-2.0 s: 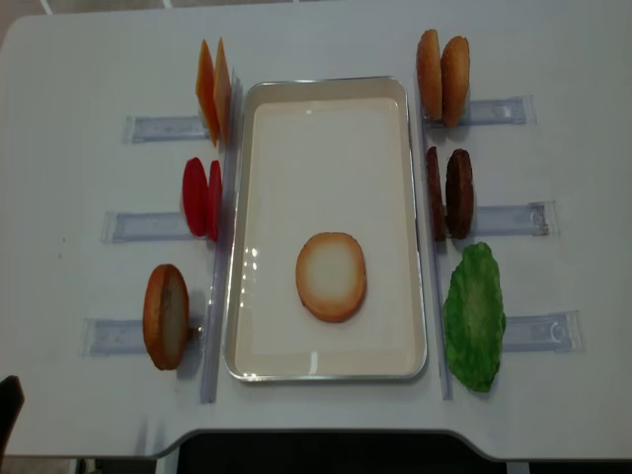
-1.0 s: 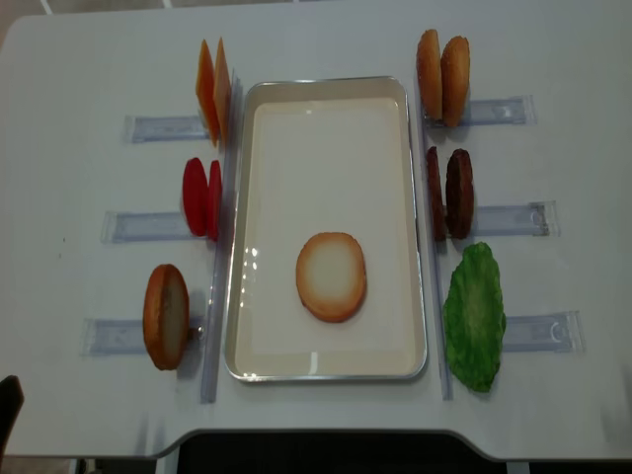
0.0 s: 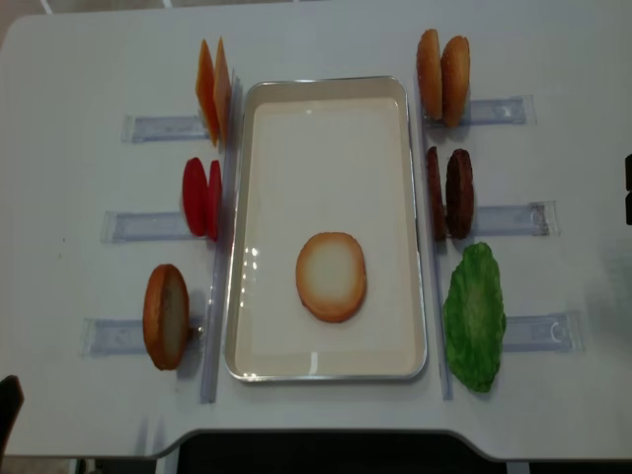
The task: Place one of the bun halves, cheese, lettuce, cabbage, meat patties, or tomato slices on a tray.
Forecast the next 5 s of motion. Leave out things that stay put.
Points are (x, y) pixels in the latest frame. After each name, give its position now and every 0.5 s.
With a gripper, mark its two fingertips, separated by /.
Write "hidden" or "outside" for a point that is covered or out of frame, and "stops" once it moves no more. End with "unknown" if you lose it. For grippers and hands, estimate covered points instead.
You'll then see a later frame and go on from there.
green lettuce leaf: (477, 312) (477, 312) (477, 312) (477, 312) (477, 312) (477, 312) (477, 312) (474, 309) (458, 277) (390, 219) (320, 242)
right gripper: outside (550, 245)/(602, 247) (495, 275)/(555, 278) (484, 278)/(542, 280) (474, 281)/(529, 282) (477, 300)/(532, 300) (482, 301)/(517, 301) (484, 298)/(493, 298) (465, 260)/(473, 260) (394, 204)/(403, 206) (324, 228)/(332, 229)

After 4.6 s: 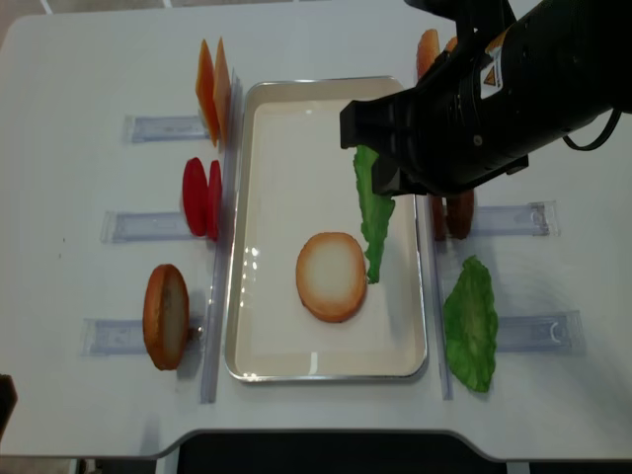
green lettuce leaf: (374, 207) (307, 250) (281, 270) (292, 271) (307, 273) (322, 276) (324, 276) (329, 275) stops
right gripper: (378, 193)/(387, 195) (310, 237)/(318, 238) (283, 258)/(291, 259) (294, 256)/(302, 257) (319, 252)/(327, 252) (340, 252)/(348, 251) (342, 251)/(350, 250) (341, 248)/(379, 244) (346, 237)/(395, 231) (361, 191)/(416, 179) (391, 128)/(448, 111)

